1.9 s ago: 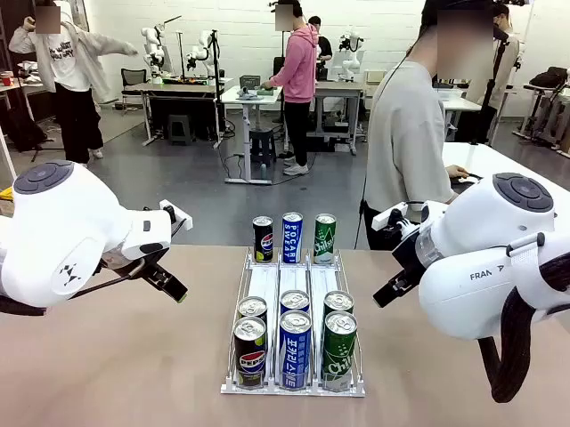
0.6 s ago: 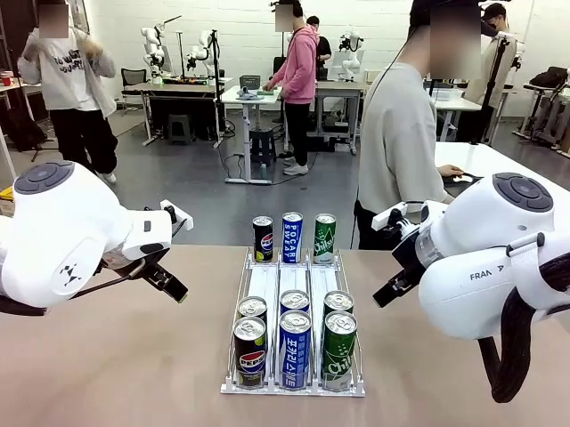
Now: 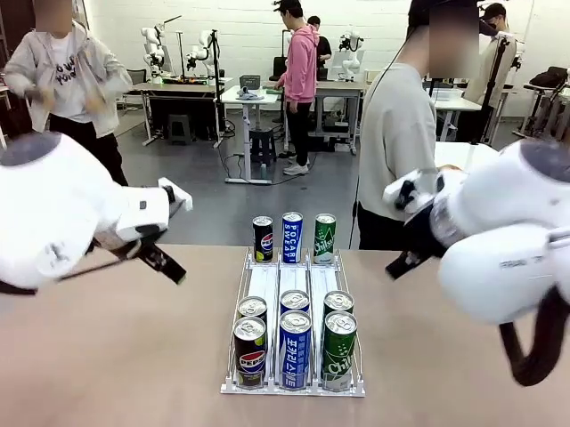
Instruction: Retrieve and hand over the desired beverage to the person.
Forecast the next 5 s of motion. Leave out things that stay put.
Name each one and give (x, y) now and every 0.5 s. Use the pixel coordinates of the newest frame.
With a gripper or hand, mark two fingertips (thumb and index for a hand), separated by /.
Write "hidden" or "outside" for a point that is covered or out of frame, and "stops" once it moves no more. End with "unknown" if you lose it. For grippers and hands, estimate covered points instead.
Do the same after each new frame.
black serving tray: hidden (489, 196) (489, 196) (479, 188) (460, 186) (418, 186) (361, 183) (327, 178) (312, 175) (305, 178) (289, 180)
hand on the left: outside (517, 213)/(512, 221) (517, 212)/(512, 219) (497, 202)/(491, 209) (447, 195)/(441, 201) (380, 186)/(374, 192) (309, 173)/(304, 180) (268, 164)/(267, 173) (248, 159)/(249, 168) (237, 161)/(238, 170) (219, 165)/(219, 174)
hand on the right: (452, 172)/(462, 170) (452, 172)/(463, 171) (447, 172)/(458, 171) (441, 164)/(451, 163) (450, 163)/(461, 165) (433, 169)/(444, 174) (394, 173)/(402, 182) (377, 168)/(382, 179) (376, 163)/(378, 174) (372, 166)/(375, 176) (356, 166)/(360, 177)
robot's left gripper: (182, 284)/(154, 263) (153, 183)/(120, 159) (149, 167)/(115, 142) (104, 157)/(85, 144) outside outside stops
robot's right gripper: (419, 258)/(387, 278) (486, 147)/(443, 181) (491, 129)/(445, 165) (522, 130)/(479, 155) outside outside stops

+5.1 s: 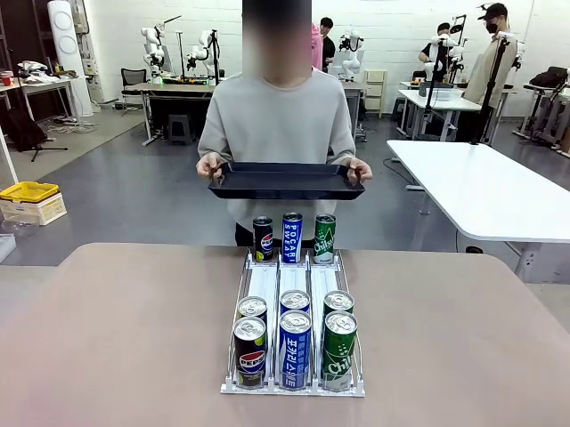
black serving tray: (286, 181) (285, 182) (286, 180) (294, 176) (297, 175) (295, 177) stops
blue Pocari Sweat can with English lettering: (291, 238) (291, 238) (291, 238) (291, 238) (291, 238) (291, 238) (291, 238) (291, 236) (291, 235) (291, 188) (292, 148)
hand on the left: (215, 165)/(215, 175) (212, 167)/(212, 177) (215, 165)/(214, 175) (224, 162)/(223, 172) (233, 164)/(232, 172) (228, 164)/(224, 175) (289, 181)/(271, 190) (293, 196)/(288, 205) (297, 211)/(305, 219) (295, 161)/(306, 170) (295, 118)/(308, 128)
hand on the right: (353, 166)/(356, 177) (354, 168)/(357, 179) (352, 167)/(356, 177) (362, 165)/(362, 175) (364, 167)/(362, 176) (360, 169)/(360, 179) stops

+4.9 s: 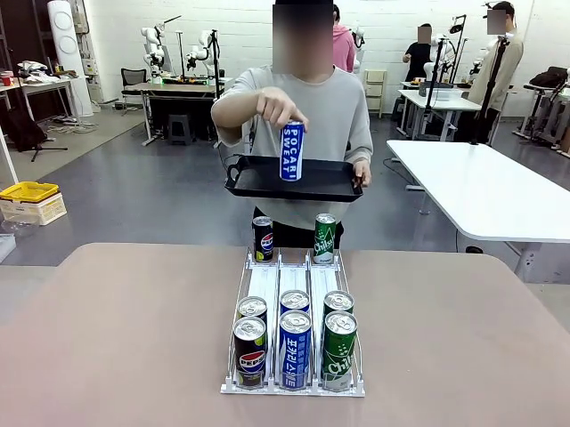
blue Pocari Sweat can with English lettering: (291, 151) (295, 142) (297, 168) (295, 218) (294, 230) (294, 238) stops
hand on the left: (294, 121)/(307, 131) (297, 111)/(310, 122) (298, 138)/(311, 148) (297, 192)/(306, 201) (297, 204)/(307, 212) (295, 206)/(308, 213) (262, 179)/(265, 193) (228, 167)/(223, 183) outside outside outside
robot's left gripper: outside outside outside outside outside outside outside (13, 140)/(5, 142) (198, 257)/(159, 231) (278, 280)/(220, 266) (284, 280)/(227, 268)

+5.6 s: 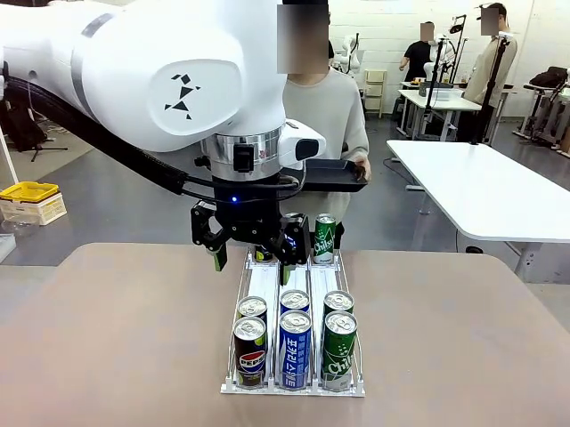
robot's left gripper: (283, 279)/(225, 267) (298, 319)/(238, 312) (325, 333)/(265, 333) (326, 328)/(269, 326) (324, 331)/(269, 332) (327, 327)/(274, 327) (327, 324)/(274, 324) (325, 321)/(272, 321) (321, 324)/(268, 323) (319, 329)/(267, 328) (322, 331)/(270, 330)

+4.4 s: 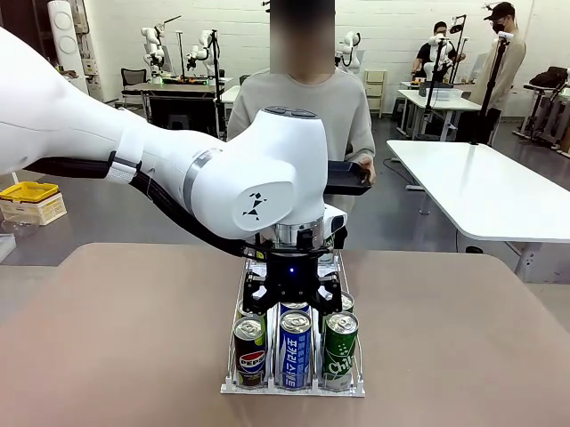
black serving tray: (301, 177) (301, 177) (301, 177) (301, 177) (300, 176) (300, 175) (298, 173) (296, 174) (292, 188) (290, 208) (287, 218)
blue Pocari Sweat can with Korean lettering: (294, 350) (294, 350) (294, 350) (294, 344) (293, 311) (292, 278) (294, 220) (296, 182) stops
blue Pocari Sweat can with white wave: (294, 326) (294, 326) (294, 326) (294, 328) (294, 338) (294, 347) stops
hand on the left: outside outside outside outside outside (233, 158)/(231, 171) (230, 157)/(232, 170) (224, 156)/(225, 172) (216, 165)/(213, 186) (212, 179)/(207, 204) (207, 188)/(199, 214)
hand on the right: (365, 165)/(369, 179) (365, 165)/(368, 179) (365, 165)/(368, 179) (364, 165)/(368, 179) (365, 164)/(369, 178) (365, 163)/(369, 177) (366, 161)/(369, 175) (369, 158)/(369, 175) (374, 165)/(374, 189) (373, 179)/(377, 208) (368, 186)/(375, 219)
robot's left gripper: (319, 329)/(267, 328) (322, 331)/(269, 330) (309, 338)/(286, 337) (300, 339)/(293, 338) (312, 339)/(280, 336) (311, 306)/(275, 299) (316, 196)/(274, 192) (318, 154)/(279, 153) (319, 160)/(279, 159) stops

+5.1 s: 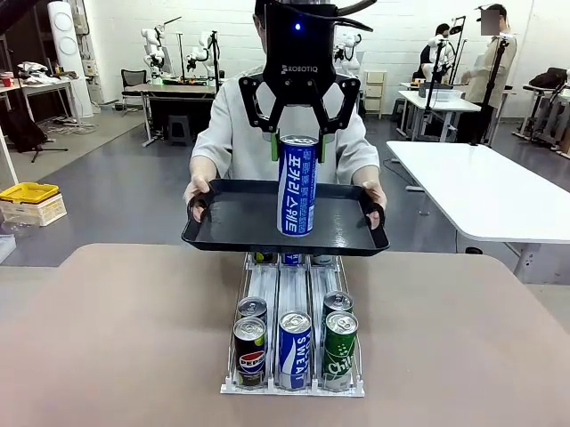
black serving tray: (286, 219) (287, 220) (290, 222) (292, 222) (294, 222) (293, 223) (294, 223) (296, 208) (298, 185) (298, 171) (295, 171)
blue Pocari Sweat can with Korean lettering: (297, 186) (304, 192) (309, 185) (309, 189) (313, 198) (314, 205) (313, 205) (314, 190) (314, 166) (312, 153) (307, 155)
hand on the left: (206, 189)/(198, 215) (205, 190)/(197, 217) (209, 195)/(200, 221) (211, 194)/(204, 217) (210, 196)/(206, 214) (207, 199)/(207, 213) (208, 199)/(207, 213) (213, 186)/(212, 200) (221, 165)/(220, 178) (228, 154)/(227, 165) (230, 157)/(229, 166)
hand on the right: (366, 187)/(374, 220) (365, 187)/(375, 220) (370, 190)/(379, 223) (373, 191)/(383, 222) (375, 192)/(385, 222) (374, 193)/(385, 223) (374, 192)/(385, 223) (373, 183)/(381, 209) (371, 168)/(376, 186) (365, 159)/(369, 173) (359, 160)/(363, 174)
robot's left gripper: (318, 160)/(279, 159) (324, 169)/(286, 167) (327, 165)/(295, 164) (325, 167)/(296, 166) (330, 182)/(302, 181) (340, 180)/(294, 178) (338, 179)/(292, 178) (340, 178)/(293, 176) (339, 123)/(285, 120) (267, 121)/(214, 125) (205, 226)/(161, 222)

